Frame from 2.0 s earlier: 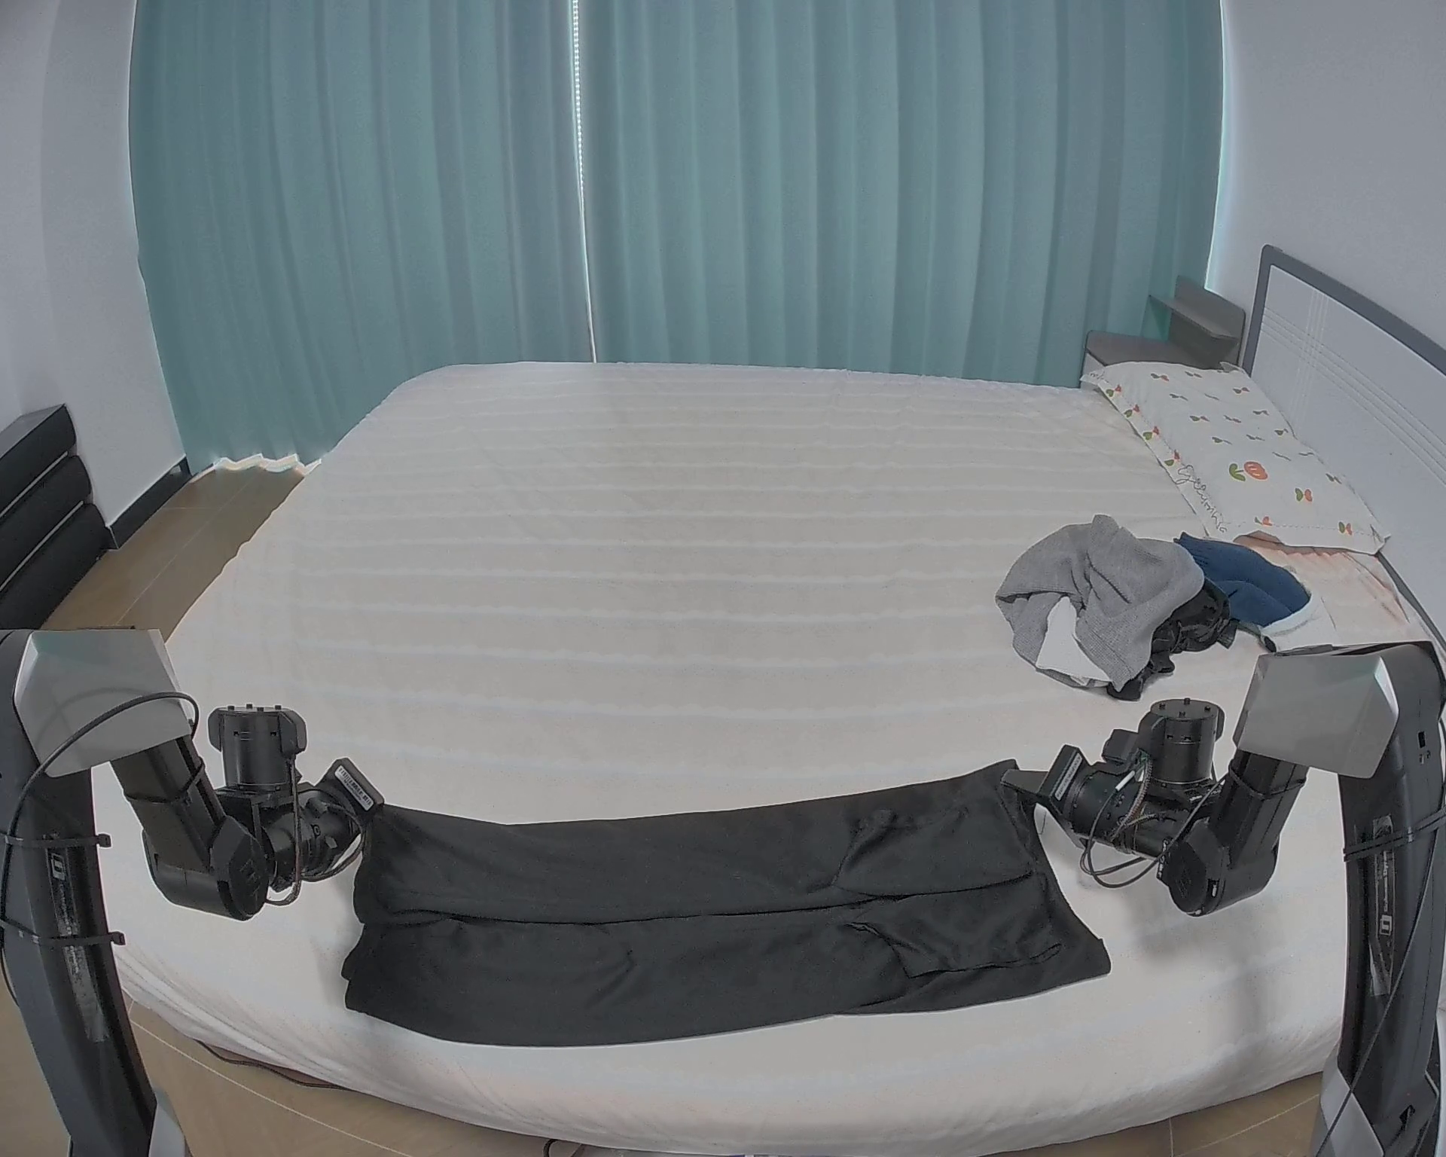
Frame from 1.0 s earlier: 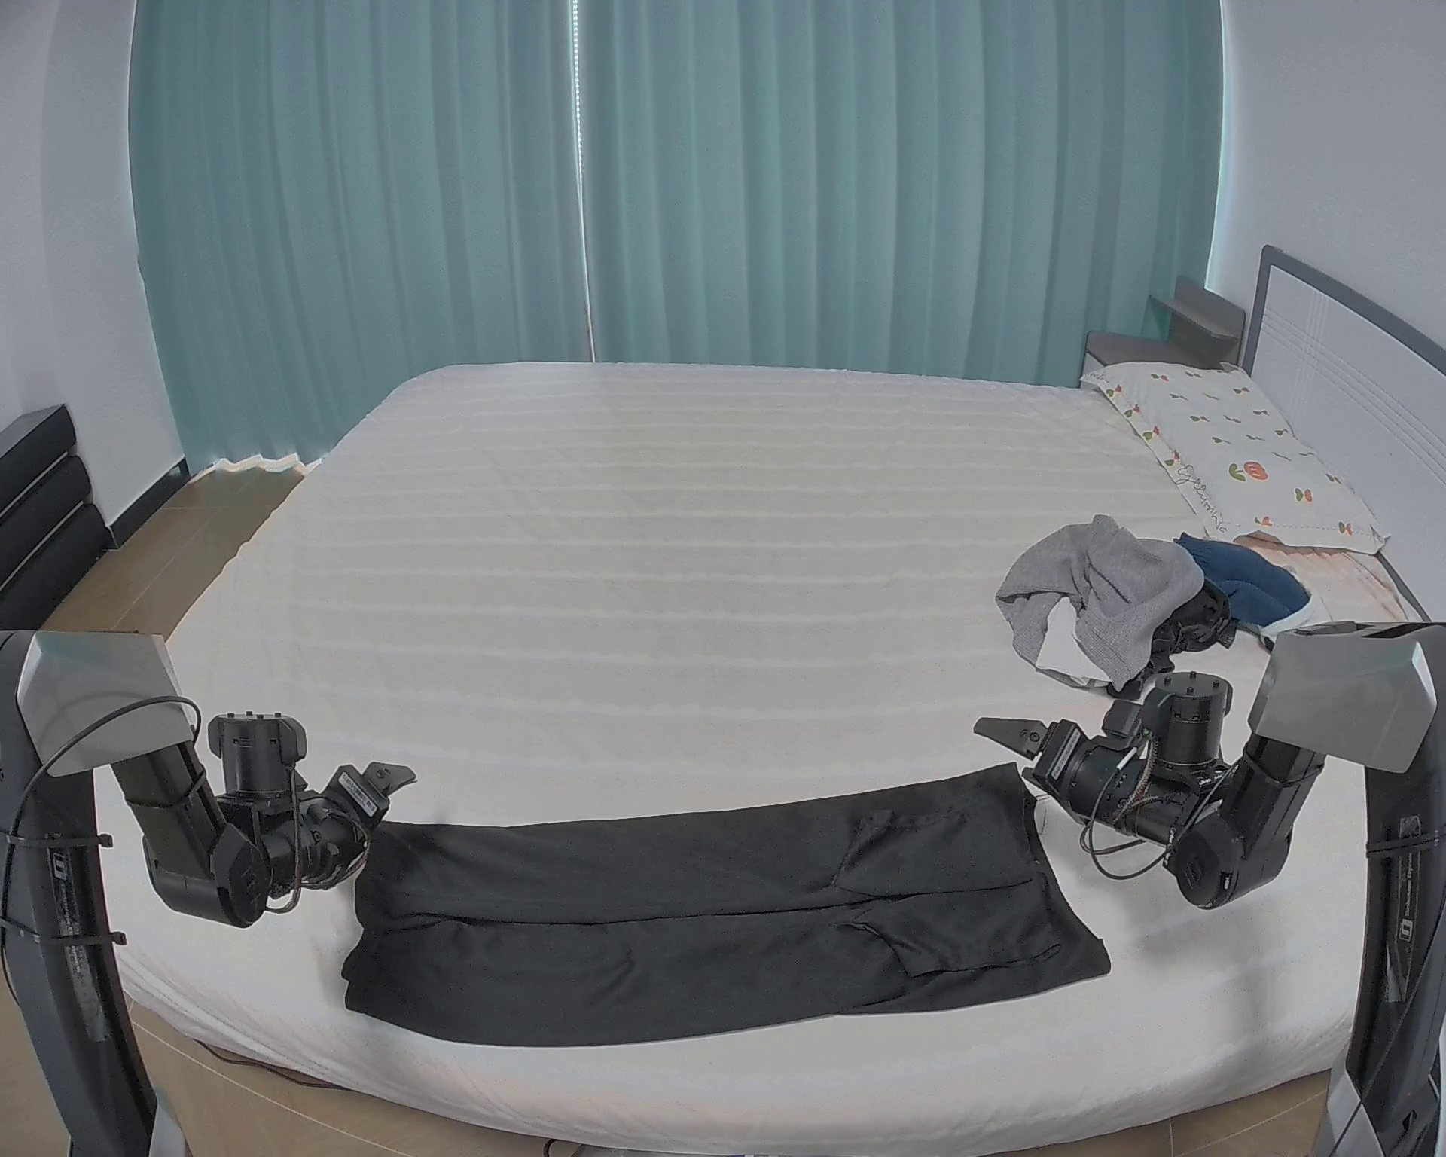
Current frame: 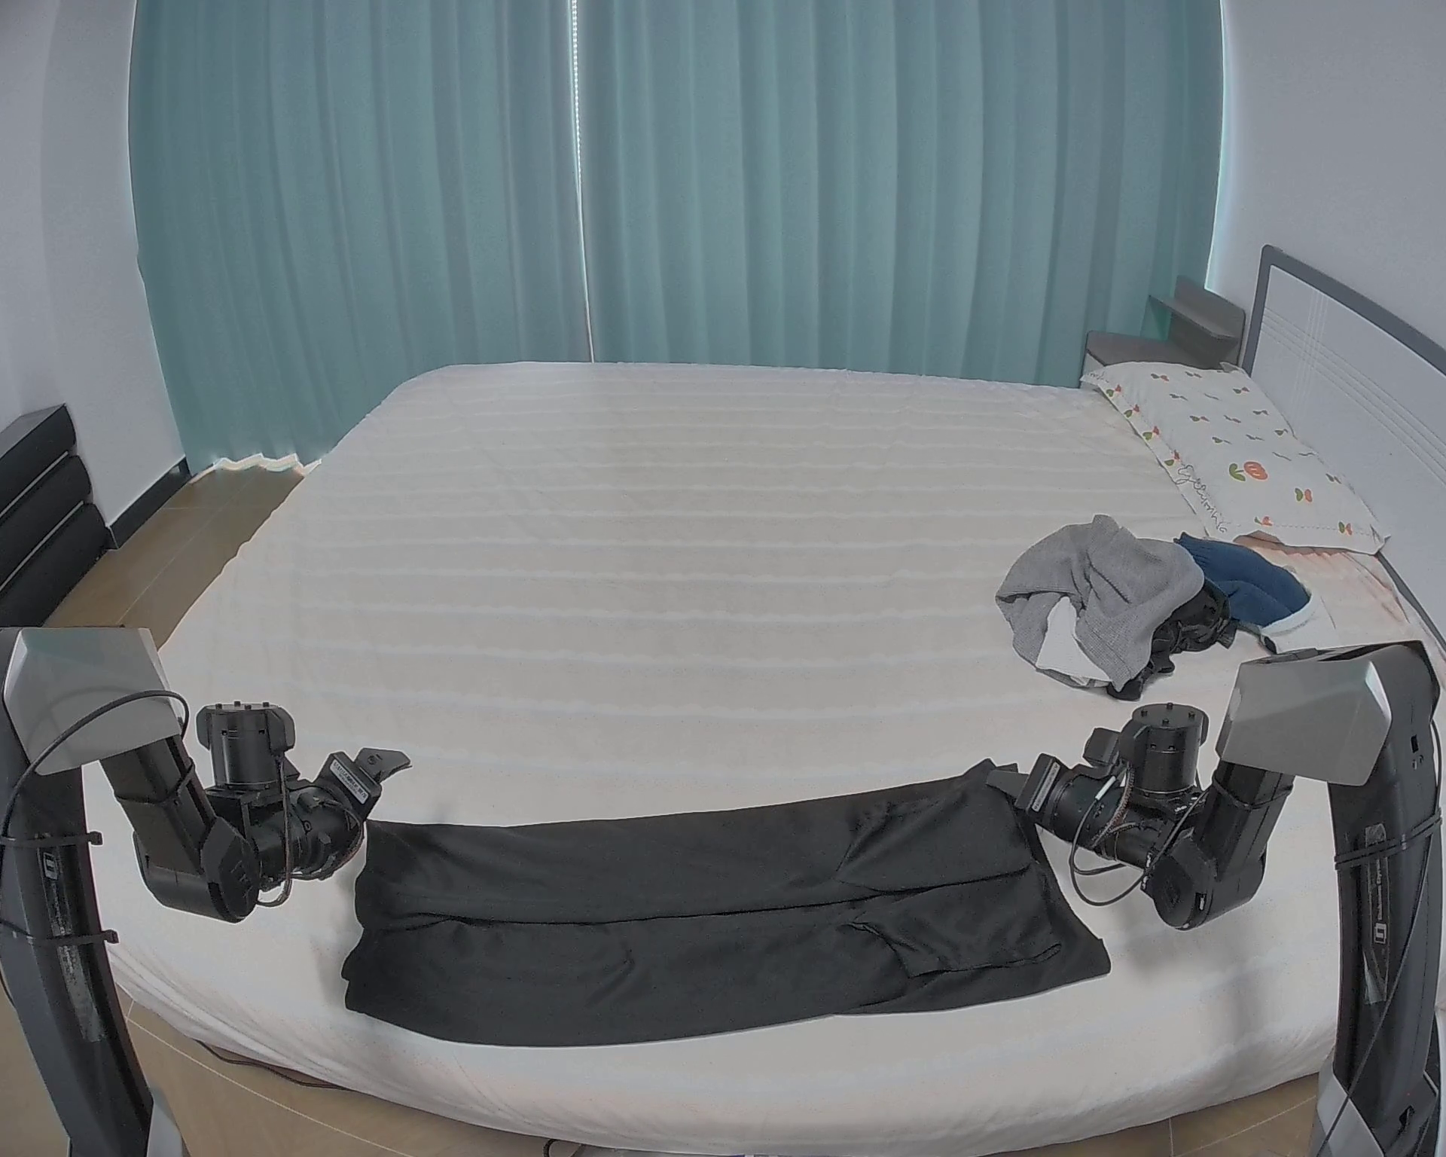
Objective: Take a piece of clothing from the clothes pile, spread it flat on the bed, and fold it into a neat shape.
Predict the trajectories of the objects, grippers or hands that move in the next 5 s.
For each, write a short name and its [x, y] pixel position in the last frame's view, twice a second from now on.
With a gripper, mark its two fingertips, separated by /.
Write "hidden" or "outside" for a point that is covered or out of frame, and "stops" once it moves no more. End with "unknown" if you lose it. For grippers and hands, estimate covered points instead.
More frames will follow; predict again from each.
robot's right gripper: [995, 765]/[997, 767] [989, 770]/[1003, 778] [941, 746]/[1010, 770] [840, 763]/[926, 769] [822, 800]/[907, 791] [859, 791]/[863, 791] [845, 787]/[904, 780] [859, 807]/[891, 801] [856, 796]/[861, 795] [815, 798]/[872, 787] [862, 744]/[943, 760]

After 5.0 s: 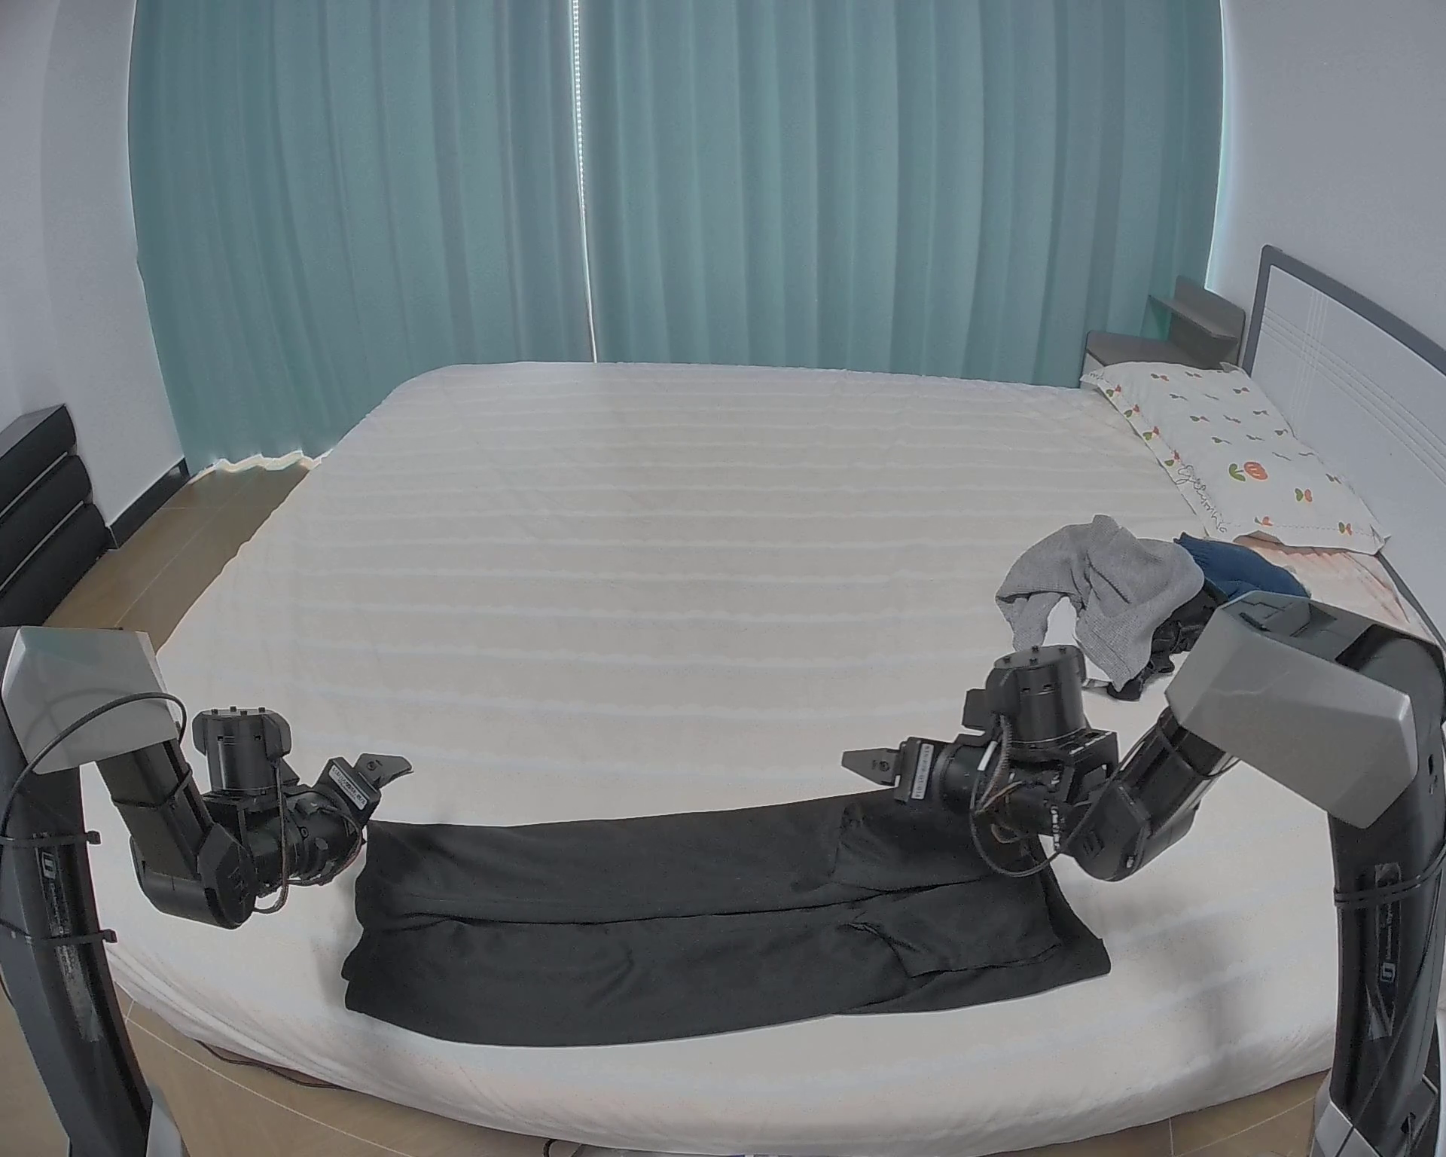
robot's left gripper: [361, 838]/[406, 768] [360, 839]/[407, 771] [361, 839]/[407, 771] [360, 842]/[407, 774] [361, 842]/[407, 774] [353, 833]/[400, 764] [345, 897]/[406, 832] [360, 923]/[423, 856] [361, 889]/[365, 885] [344, 841]/[347, 837] [333, 793]/[336, 789]
robot's right gripper: [862, 744]/[943, 760] [927, 755]/[998, 781] [948, 781]/[974, 791] [978, 780]/[982, 782] [975, 775]/[993, 783] [975, 748]/[1033, 799] [997, 743]/[1035, 814] [994, 770]/[1031, 838] [990, 784]/[1028, 850] [981, 781]/[1021, 847] [964, 789]/[1009, 855]

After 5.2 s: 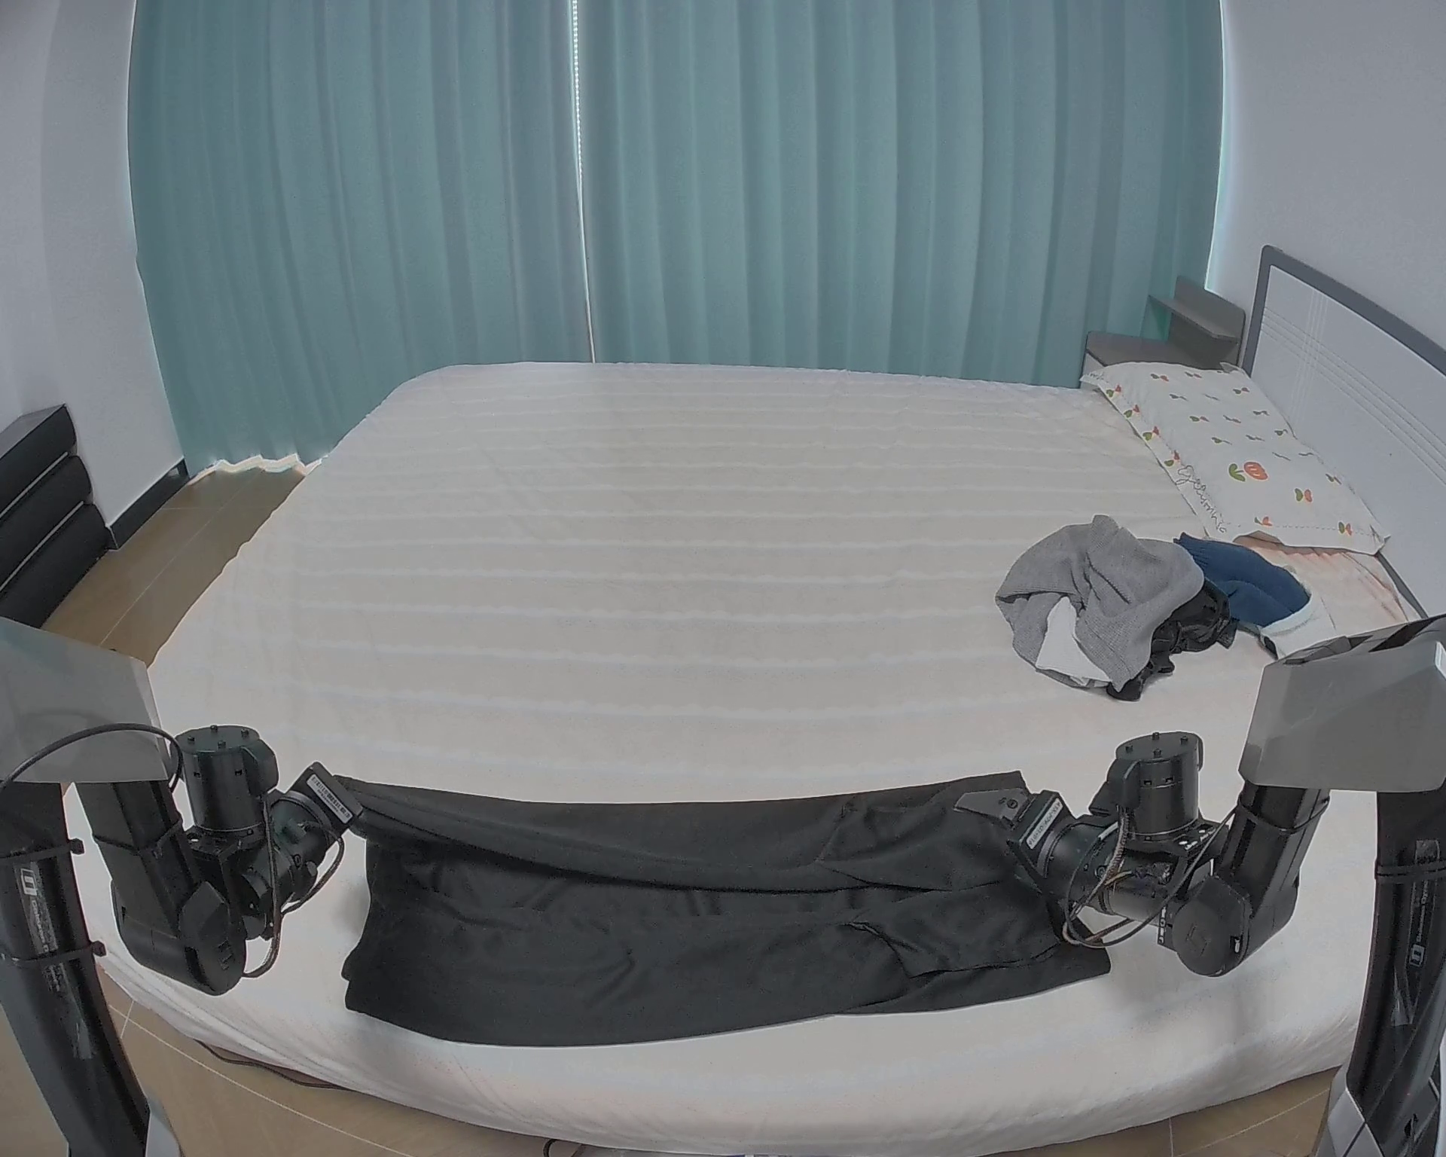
robot's left gripper: [335, 798]/[338, 794] [341, 810]/[344, 806] [341, 810]/[344, 806] [340, 810]/[343, 806] [340, 810]/[343, 806] [338, 785]/[342, 781] [334, 770]/[337, 766] [345, 864]/[349, 862] [349, 898]/[353, 896] [355, 916]/[359, 914] [323, 931]/[402, 903]
robot's right gripper: [966, 793]/[1014, 860] [953, 787]/[1006, 854] [947, 796]/[1005, 862] [944, 806]/[1005, 870] [981, 842]/[984, 846] [986, 767]/[989, 772] [1017, 738]/[1020, 742] [1014, 834]/[1018, 837] [1019, 839]/[1022, 841] [1024, 838]/[1028, 841] [1003, 787]/[1063, 837]

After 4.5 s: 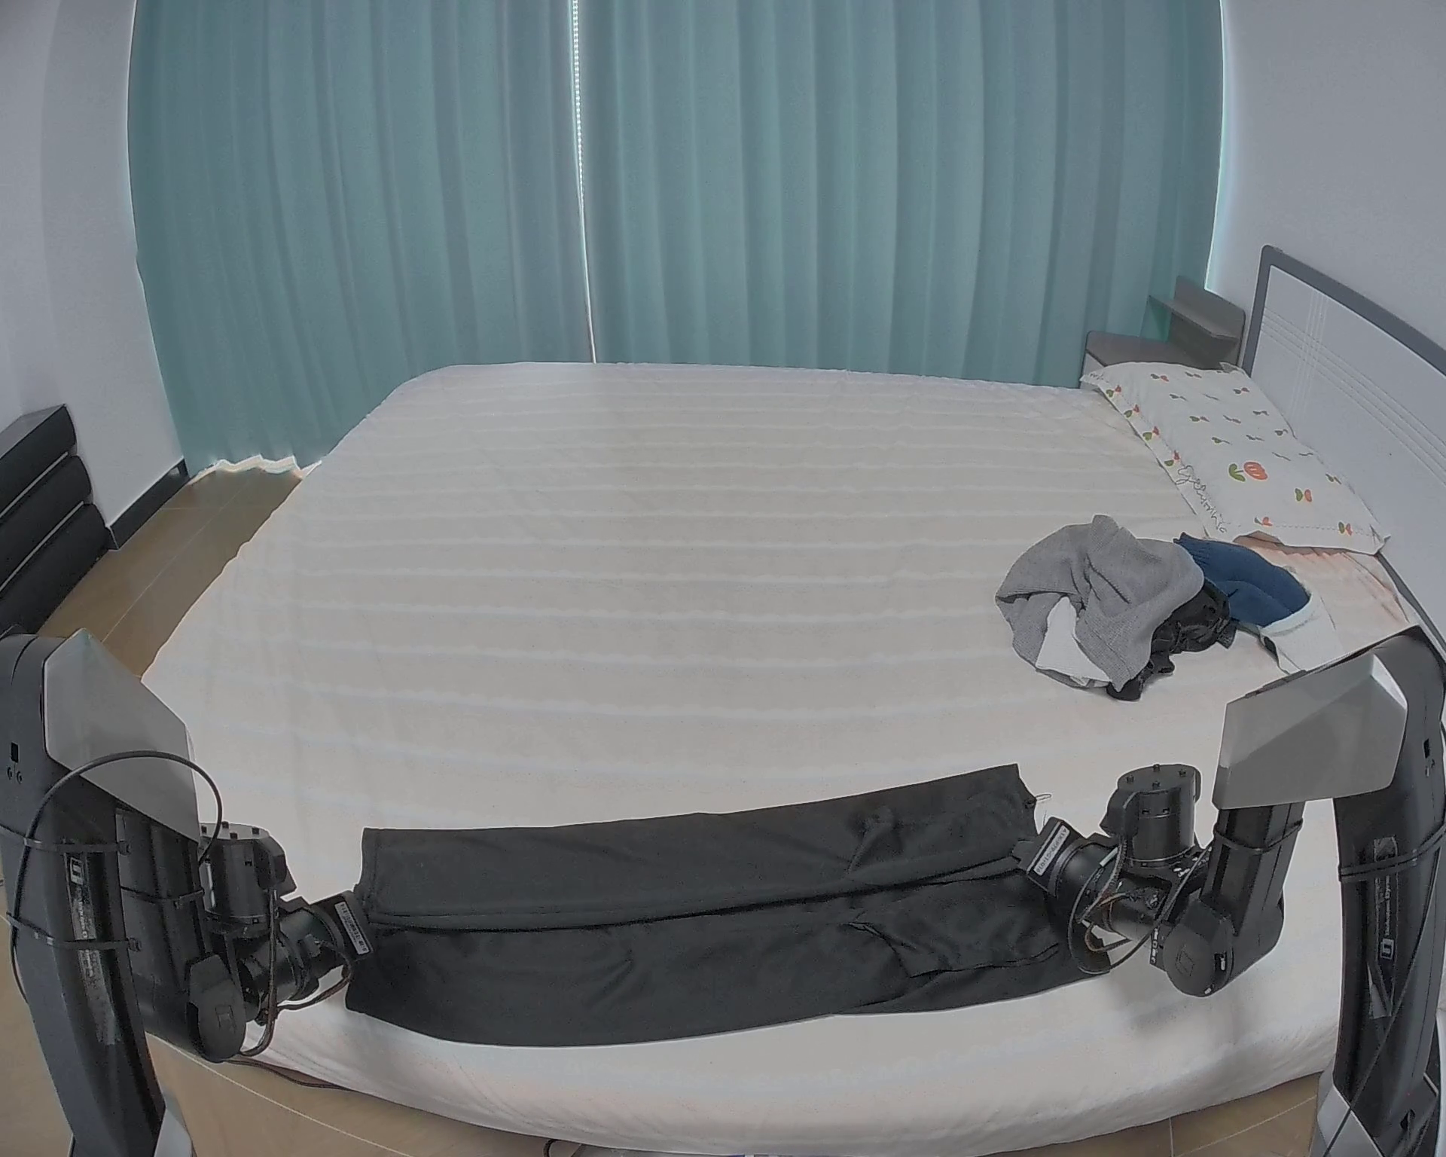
robot's left gripper: [355, 916]/[359, 914] [323, 931]/[402, 903] [337, 909]/[401, 866] [345, 912]/[407, 860] [356, 911]/[428, 870] [370, 918]/[442, 882] [394, 907]/[400, 904] [386, 902]/[392, 899] stops
robot's right gripper: [1024, 838]/[1028, 841] [1003, 787]/[1063, 837] [1012, 770]/[1061, 826] [1014, 784]/[1059, 842] [1007, 798]/[1053, 855] stops

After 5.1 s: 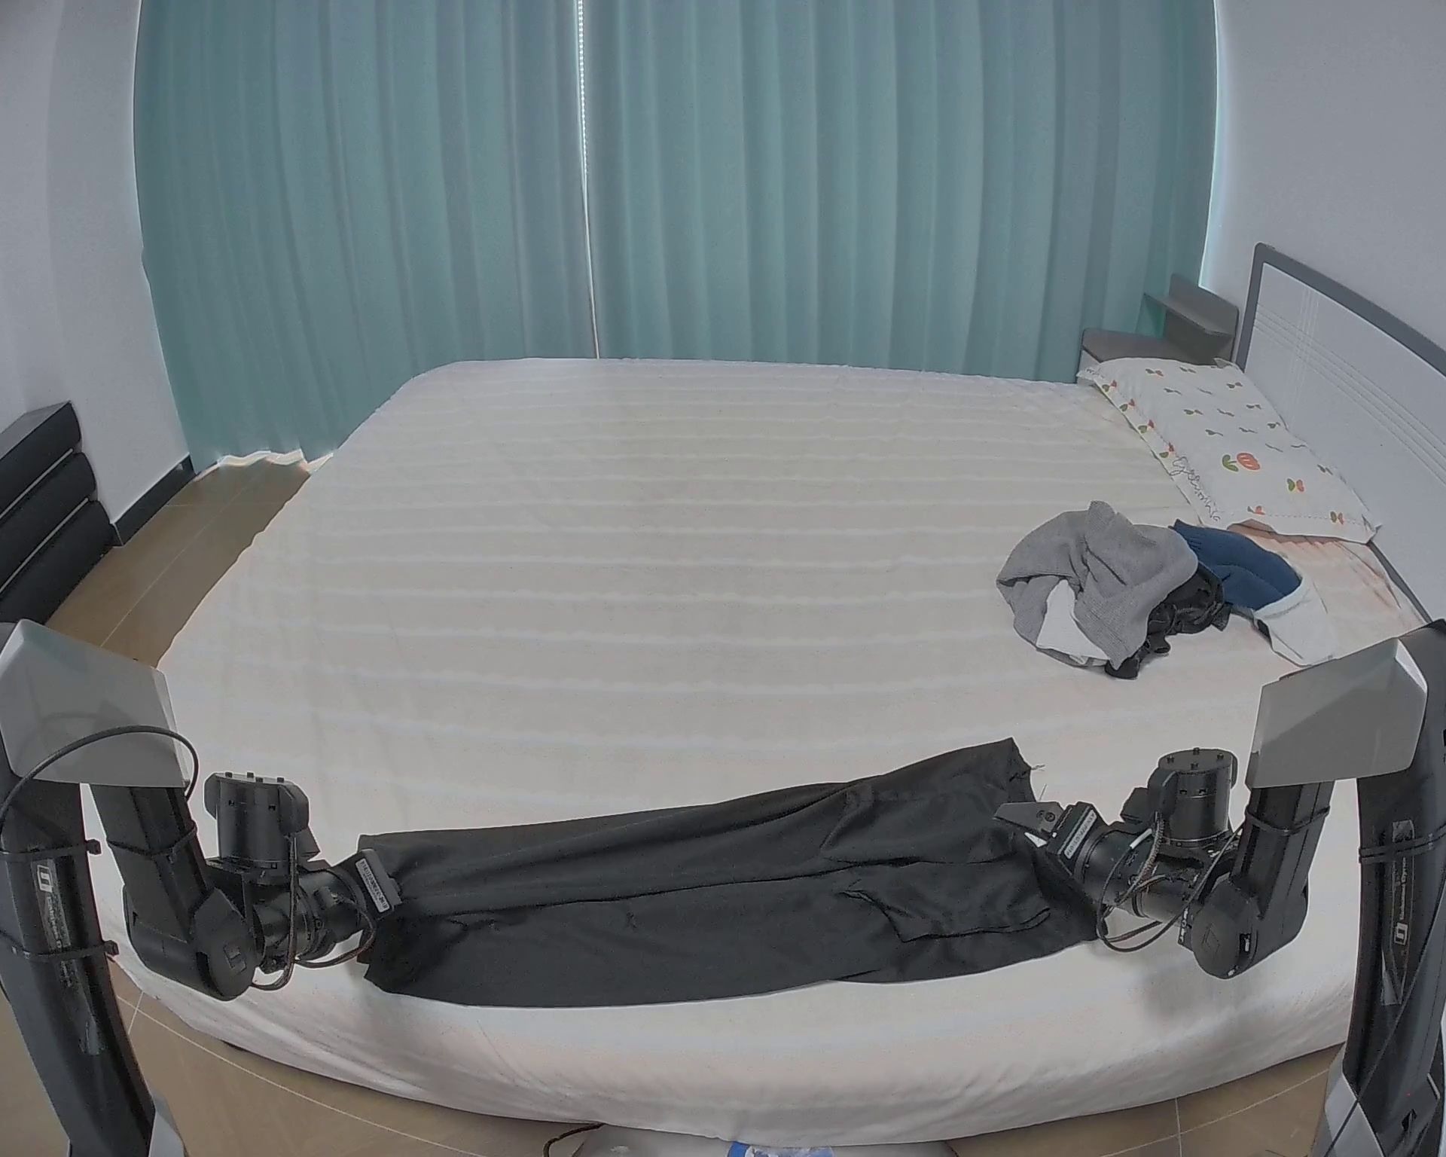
black trousers: [737, 888] [737, 885] [737, 863] [737, 848] [733, 847] [707, 846] [649, 839] [608, 838] [601, 847] stops
robot's left gripper: [386, 891]/[392, 888] [386, 890]/[393, 887] [387, 884]/[393, 881] [393, 847]/[399, 843] [427, 820]/[433, 816] [496, 801]/[504, 796] [596, 767]/[604, 763] [665, 754]/[673, 750] [647, 798]/[740, 747] [565, 848]/[668, 793] [515, 882]/[598, 806]

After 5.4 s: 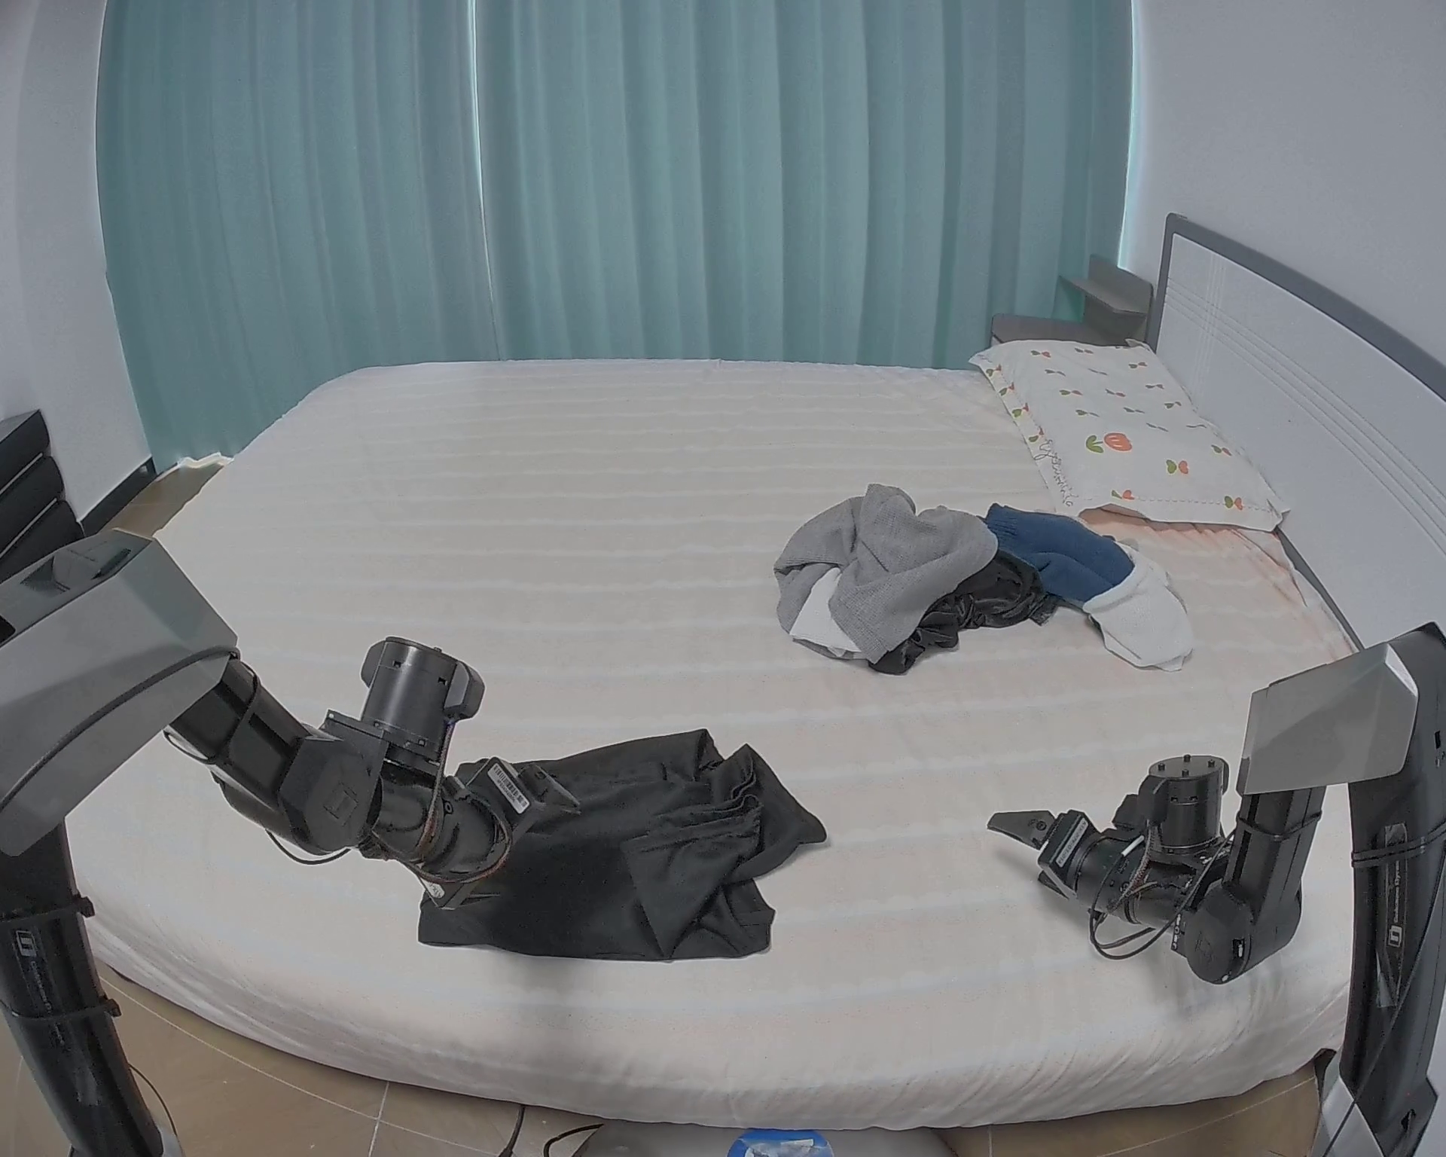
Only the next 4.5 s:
black trousers: [615, 854] [712, 855] [807, 857] [872, 862] [872, 865] [872, 868] [874, 868] [877, 868] [883, 895] [883, 899]
robot's right gripper: [997, 811]/[1045, 865] [981, 783]/[1036, 837] [916, 795]/[995, 831] [896, 819]/[993, 829] [928, 843]/[960, 845] [990, 861]/[996, 861] [1045, 885]/[1054, 884] [1042, 864]/[1133, 849] [1027, 759]/[1097, 793] [975, 771]/[1035, 816]

